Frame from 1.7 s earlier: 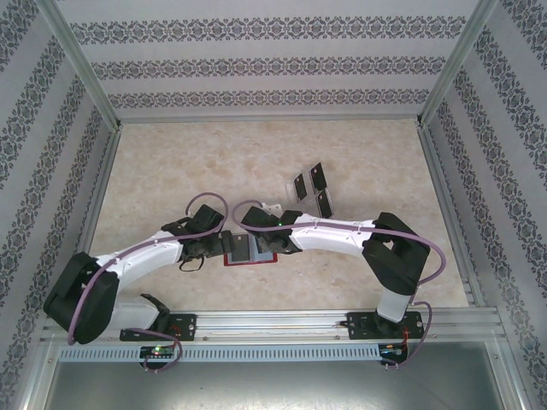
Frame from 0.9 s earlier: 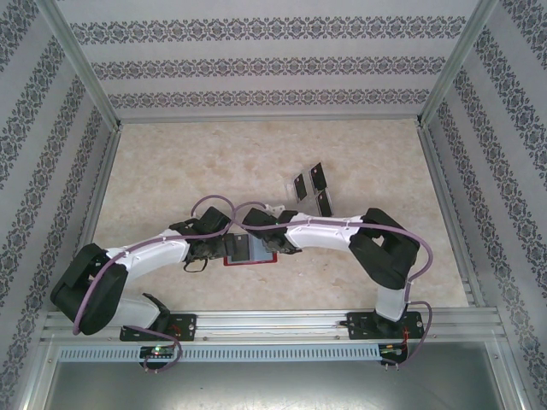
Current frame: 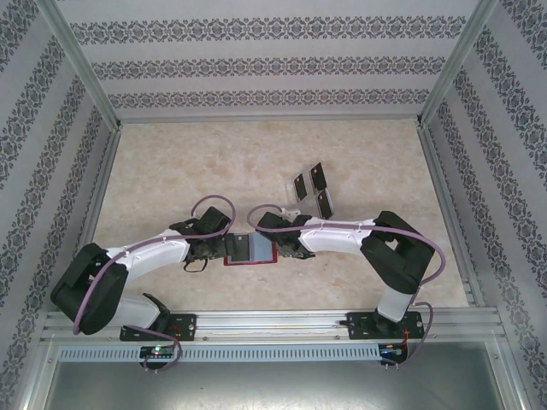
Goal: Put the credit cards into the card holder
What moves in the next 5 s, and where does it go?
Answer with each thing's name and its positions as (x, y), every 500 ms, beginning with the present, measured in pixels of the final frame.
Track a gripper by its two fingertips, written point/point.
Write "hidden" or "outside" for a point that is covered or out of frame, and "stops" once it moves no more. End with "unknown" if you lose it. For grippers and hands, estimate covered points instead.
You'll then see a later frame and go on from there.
robot's right gripper: (290, 244)/(300, 243) (283, 240)/(293, 239) (259, 239)/(269, 238) (266, 246)/(275, 246) (265, 245)/(273, 245) (263, 246)/(270, 246) (262, 245)/(270, 245) (261, 246)/(270, 246) stops

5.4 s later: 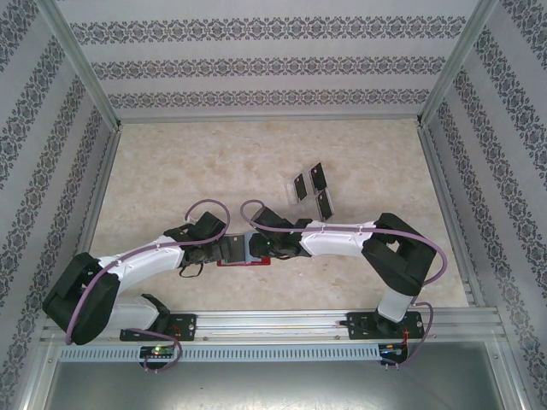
robot's left gripper: (194, 256)/(224, 250) (193, 256)/(223, 250) (185, 258)/(215, 250) (183, 257)/(213, 249) (190, 257)/(219, 249) stops
robot's right gripper: (254, 249)/(262, 249) (253, 248)/(261, 248) (246, 246)/(254, 245) (240, 244)/(248, 244) (236, 245)/(242, 246) (236, 245)/(245, 247) (235, 241)/(242, 243) (235, 241)/(239, 242) (237, 243)/(239, 244) (239, 243)/(241, 244) (237, 247)/(241, 249)

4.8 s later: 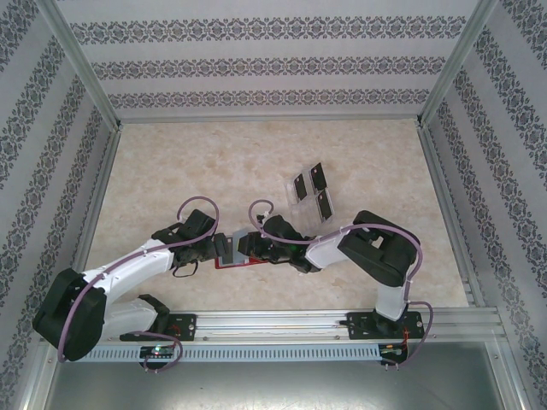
robot's right gripper: (237, 246)/(241, 248) (236, 247)/(241, 249) (233, 243)/(240, 246) (232, 243)/(239, 245) (233, 243)/(239, 247) (232, 246)/(241, 249) (230, 252)/(240, 253) stops

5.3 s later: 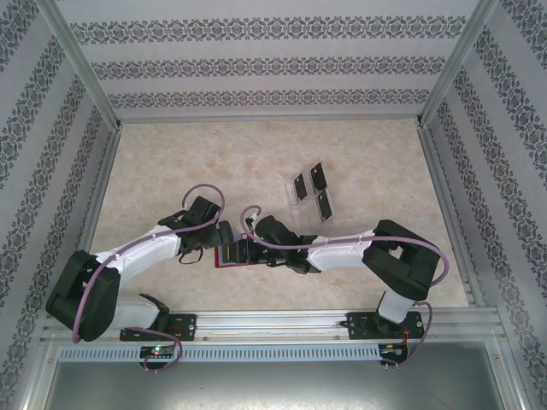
robot's left gripper: (196, 242)/(225, 234) (197, 242)/(225, 234) (197, 243)/(225, 235) (196, 244)/(225, 236) (196, 240)/(225, 232) (205, 238)/(232, 229) (209, 241)/(236, 233) (206, 245)/(234, 237) (205, 246)/(232, 238) (196, 245)/(223, 235) (195, 245)/(223, 236)
robot's right gripper: (229, 253)/(240, 253) (231, 250)/(242, 250) (237, 253)/(247, 253) (238, 253)/(247, 253) (237, 253)/(246, 254) (236, 253)/(245, 254) (236, 253)/(245, 254) (237, 251)/(249, 253) (247, 248)/(254, 249) (242, 243)/(248, 244) (238, 245)/(245, 247)

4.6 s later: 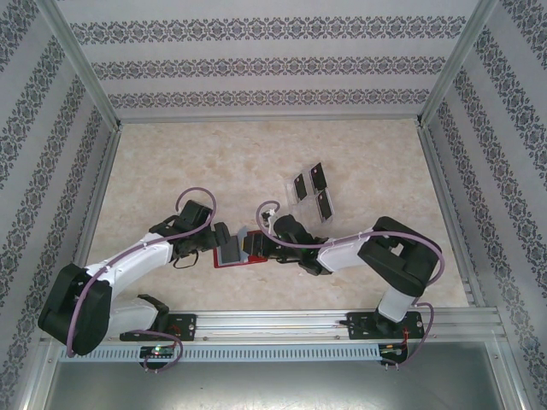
robot's right gripper: (242, 244)/(247, 245) (239, 245)/(246, 246) (246, 240)/(249, 241) (244, 242)/(246, 243) (238, 243)/(240, 243) (234, 246)/(239, 247) (231, 244)/(237, 245) (229, 242)/(234, 242) (230, 244)/(234, 244) (260, 209)/(271, 212) (291, 194)/(304, 196)

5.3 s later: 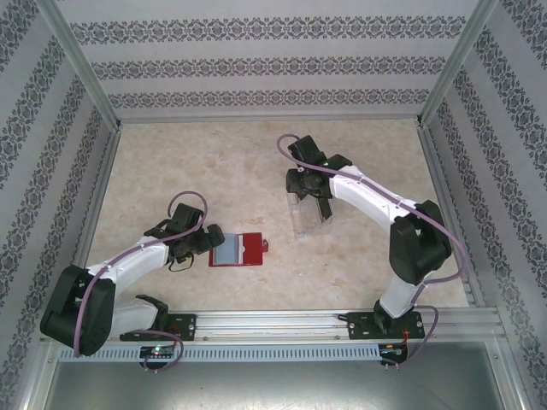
black credit card: (300, 187) (300, 187) (300, 187) (300, 186) (294, 189) (275, 216) (255, 235) (243, 242) (244, 246) stops
robot's left gripper: (192, 251)/(218, 238) (191, 250)/(218, 238) (192, 250)/(218, 238) (192, 250)/(218, 238) (192, 250)/(218, 238) (190, 252)/(217, 243) (182, 259)/(212, 252) (182, 260)/(212, 253) (182, 261)/(211, 254) (181, 261)/(210, 253) (177, 255)/(207, 247)
robot's right gripper: (293, 184)/(306, 184) (297, 184)/(306, 183) (299, 186)/(306, 185) (300, 186)/(302, 186) (297, 179)/(297, 179) (277, 195)/(277, 195) (255, 235)/(256, 235) (248, 243)/(249, 244) (246, 247)/(247, 248) stops

